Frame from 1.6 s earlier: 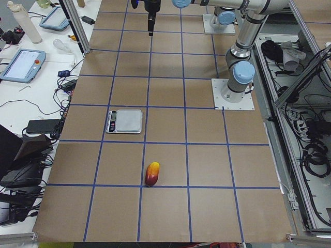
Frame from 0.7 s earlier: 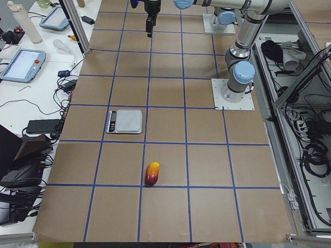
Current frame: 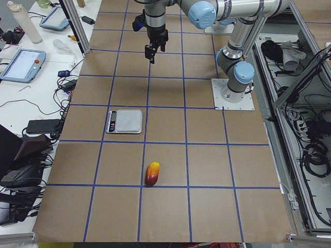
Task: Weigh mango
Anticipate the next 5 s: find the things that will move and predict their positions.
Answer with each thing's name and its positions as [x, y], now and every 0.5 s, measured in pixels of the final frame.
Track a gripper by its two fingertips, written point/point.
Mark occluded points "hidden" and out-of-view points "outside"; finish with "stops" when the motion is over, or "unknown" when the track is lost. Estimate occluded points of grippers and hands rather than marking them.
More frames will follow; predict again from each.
black two-finger gripper: [153, 64]/[163, 51] [152, 99]/[167, 89] [151, 134]/[171, 126] [142, 156]/[162, 154] [142, 165]/[162, 165] [143, 172]/[163, 173] [144, 177]/[164, 178] [143, 176]/[162, 178] [143, 176]/[161, 178] [144, 176]/[159, 178] [145, 176]/[158, 178]

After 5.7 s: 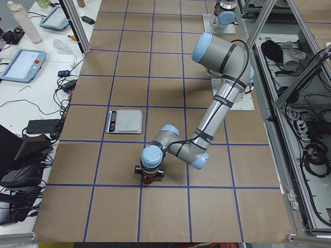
red and yellow mango: [149, 173] [138, 154] [129, 137] [127, 128] [125, 119] stops
black two-finger gripper: [143, 175]/[156, 176] [132, 155]/[144, 156] [123, 138]/[135, 139] [121, 129]/[133, 130] [119, 120]/[131, 121] [118, 120]/[132, 121] [117, 120]/[133, 121] [120, 117]/[137, 118] [132, 103]/[150, 100] [145, 88]/[163, 82] [151, 74]/[167, 65]

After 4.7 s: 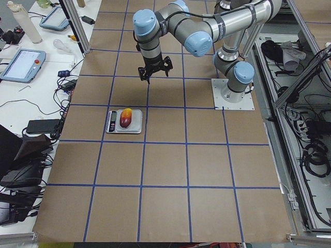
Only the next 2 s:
black two-finger gripper: [149, 84]/[168, 76] [152, 69]/[166, 60] [155, 54]/[165, 44] [158, 39]/[163, 28] [153, 36]/[155, 25]

